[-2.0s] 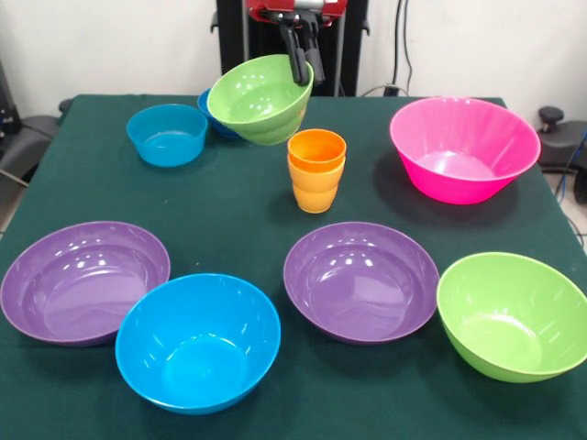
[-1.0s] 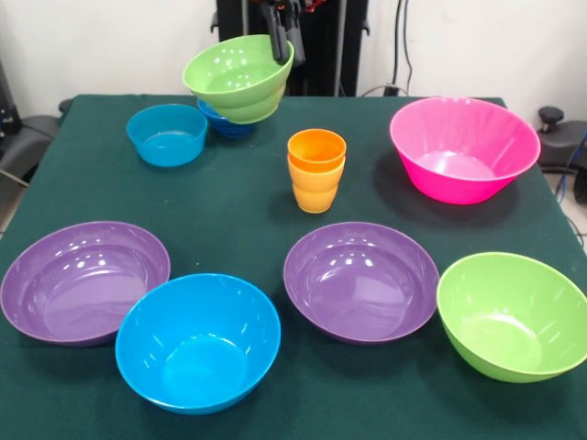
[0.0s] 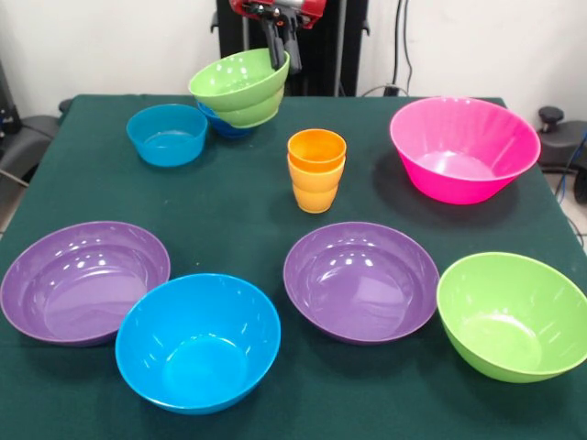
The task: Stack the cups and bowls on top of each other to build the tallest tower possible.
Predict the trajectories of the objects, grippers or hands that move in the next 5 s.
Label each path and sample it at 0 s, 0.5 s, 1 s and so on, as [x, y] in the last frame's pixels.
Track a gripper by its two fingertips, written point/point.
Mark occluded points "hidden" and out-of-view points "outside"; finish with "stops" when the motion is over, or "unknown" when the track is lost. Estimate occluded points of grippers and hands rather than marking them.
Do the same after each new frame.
small green ribbed bowl: [241, 88] [259, 91] [270, 84] [270, 72] [289, 55] [313, 40] [314, 47] [311, 63] [318, 75] [319, 95] [322, 121]
gripper: [293, 67]/[293, 67] [307, 75]/[307, 75] [317, 68]/[317, 68] [315, 58]/[315, 58] [340, 38]/[340, 38] [366, 23]/[366, 23] [366, 27]/[366, 27] [363, 46]/[363, 46] [370, 55]/[370, 55] [370, 81]/[370, 81] [370, 108]/[370, 108]

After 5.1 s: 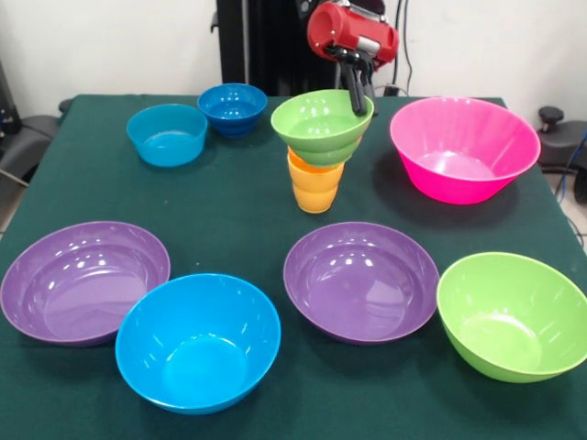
small green ribbed bowl: [323, 126] [322, 134] [315, 137] [313, 137] [304, 134] [295, 126] [296, 122] [295, 121] [296, 119] [299, 116] [302, 114]
gripper: [371, 112]/[371, 112] [369, 120]/[369, 120] [362, 122]/[362, 122] [360, 122]/[360, 122] [351, 120]/[351, 120] [344, 111]/[344, 111] [346, 107]/[346, 107] [339, 110]/[339, 110] [342, 107]/[342, 107] [343, 105]/[343, 105] [348, 101]/[348, 101]

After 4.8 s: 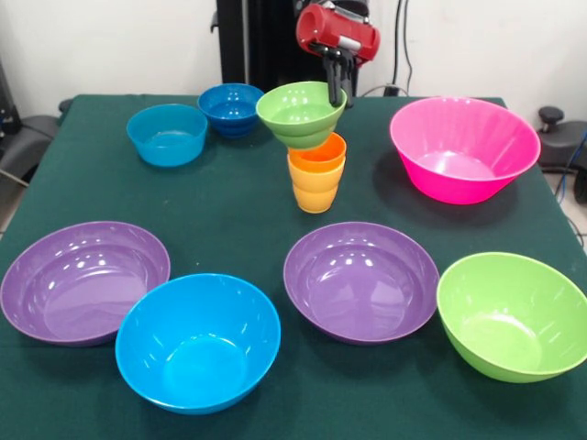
small green ribbed bowl: [302, 115] [303, 114] [304, 117] [303, 117] [305, 115] [315, 113] [319, 112] [323, 111] [326, 111] [333, 108] [337, 103]
gripper: [346, 104]/[346, 104] [347, 102]/[347, 102] [347, 105]/[347, 105] [346, 106]/[346, 106] [347, 105]/[347, 105] [355, 103]/[355, 103] [357, 105]/[357, 105] [360, 104]/[360, 104] [363, 103]/[363, 103] [375, 95]/[375, 95] [380, 87]/[380, 87]

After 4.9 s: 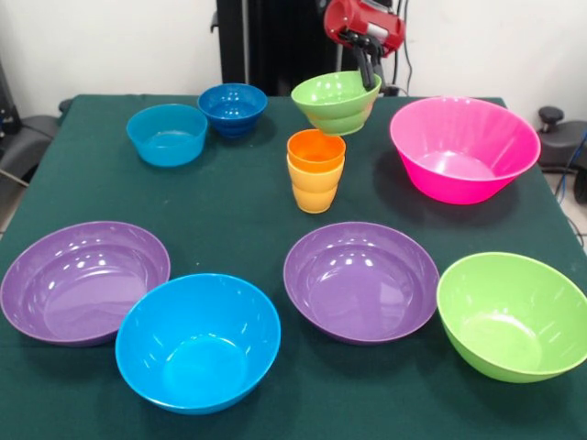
small green ribbed bowl: [337, 103] [337, 103] [336, 104] [333, 111] [331, 115] [332, 117] [331, 120] [326, 122] [316, 122] [308, 129] [310, 133]
gripper: [379, 87]/[379, 87] [380, 87]/[380, 87] [379, 88]/[379, 88] [376, 96]/[376, 96] [374, 100]/[374, 100] [377, 103]/[377, 103] [376, 105]/[376, 105] [372, 106]/[372, 106] [361, 107]/[361, 107] [349, 117]/[349, 117] [349, 125]/[349, 125]

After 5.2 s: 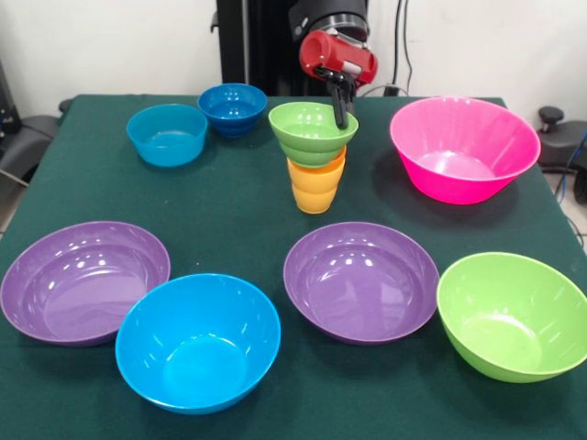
gripper: [351, 126]/[351, 126] [353, 124]/[353, 124] [352, 120]/[352, 120] [350, 123]/[350, 123] [349, 127]/[349, 127] [349, 127]/[349, 127] [349, 126]/[349, 126] [346, 124]/[346, 124] [346, 125]/[346, 125] [357, 128]/[337, 123] [357, 128]/[337, 123]

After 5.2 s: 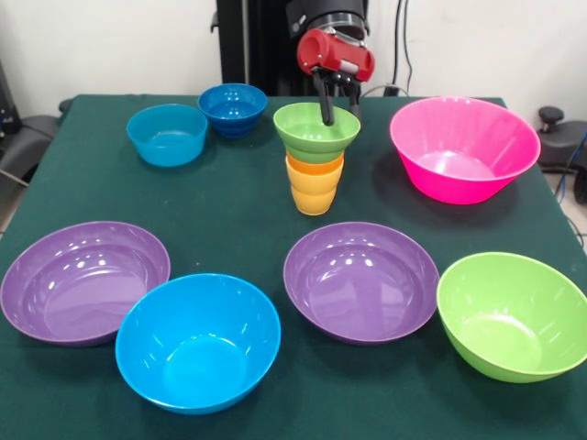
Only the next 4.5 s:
gripper: [358, 127]/[337, 122] [365, 118]/[344, 112] [368, 113]/[344, 106] [369, 106]/[344, 101] [370, 101]/[344, 96] [370, 101]/[344, 96] [367, 103]/[341, 98] [361, 112]/[335, 108] [354, 117]/[329, 113] [354, 118]/[329, 115]

